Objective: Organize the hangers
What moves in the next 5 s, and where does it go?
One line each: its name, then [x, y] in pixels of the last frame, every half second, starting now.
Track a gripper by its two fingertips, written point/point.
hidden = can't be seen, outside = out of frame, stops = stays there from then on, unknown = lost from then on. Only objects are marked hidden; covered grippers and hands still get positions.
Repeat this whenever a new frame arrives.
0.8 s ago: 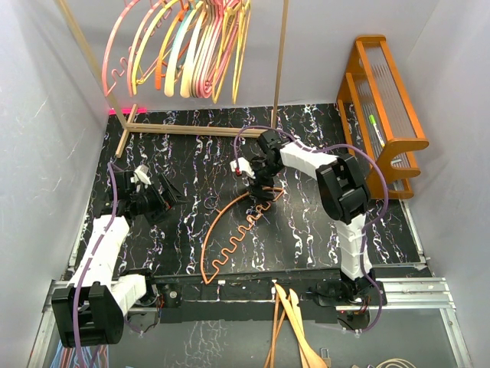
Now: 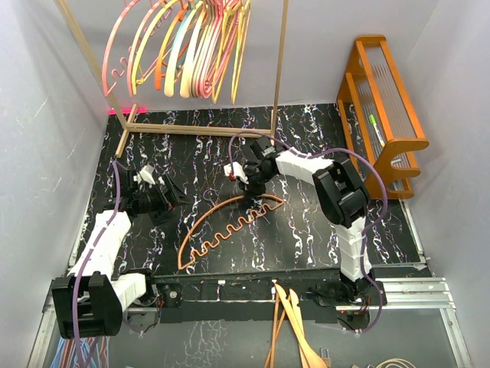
orange hanger with wavy bar: [225, 225] [251, 208] [253, 209] [255, 204] [258, 199] [231, 188] [181, 172] [148, 157] [122, 141] [87, 106] [91, 73]
left gripper: [188, 202]/[171, 218] [202, 203]/[188, 217] [221, 211]/[206, 222] [221, 214]/[210, 223] [221, 218]/[212, 224] [202, 213]/[195, 218] [168, 202]/[162, 207] [139, 180]/[133, 185] [117, 157]/[110, 162] [98, 138]/[89, 141] [96, 120]/[86, 120]
right gripper: [250, 199]/[256, 194] [275, 183]/[281, 178] [276, 185]/[281, 180] [278, 181]/[283, 177] [281, 178]/[286, 173] [286, 175]/[283, 169] [293, 173]/[277, 165] [295, 173]/[276, 164] [296, 174]/[275, 165] [296, 177]/[274, 167] [297, 179]/[275, 169]

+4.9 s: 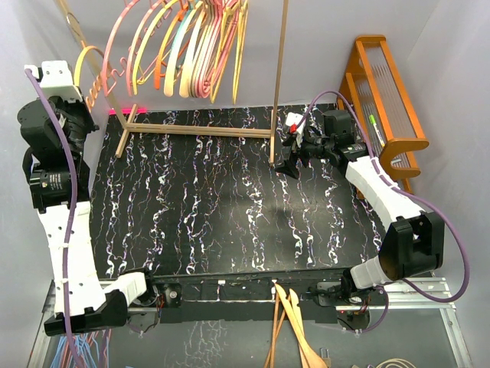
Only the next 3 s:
orange hanger with wavy bar: [90, 76] [93, 53] [98, 35] [105, 30] [109, 32] [112, 38] [114, 41]
left gripper: [96, 123]/[86, 123] [95, 102]/[85, 102] [97, 84]/[86, 83] [100, 74]/[90, 72] [96, 70]/[85, 69] [87, 70]/[72, 71] [81, 71]/[64, 72]

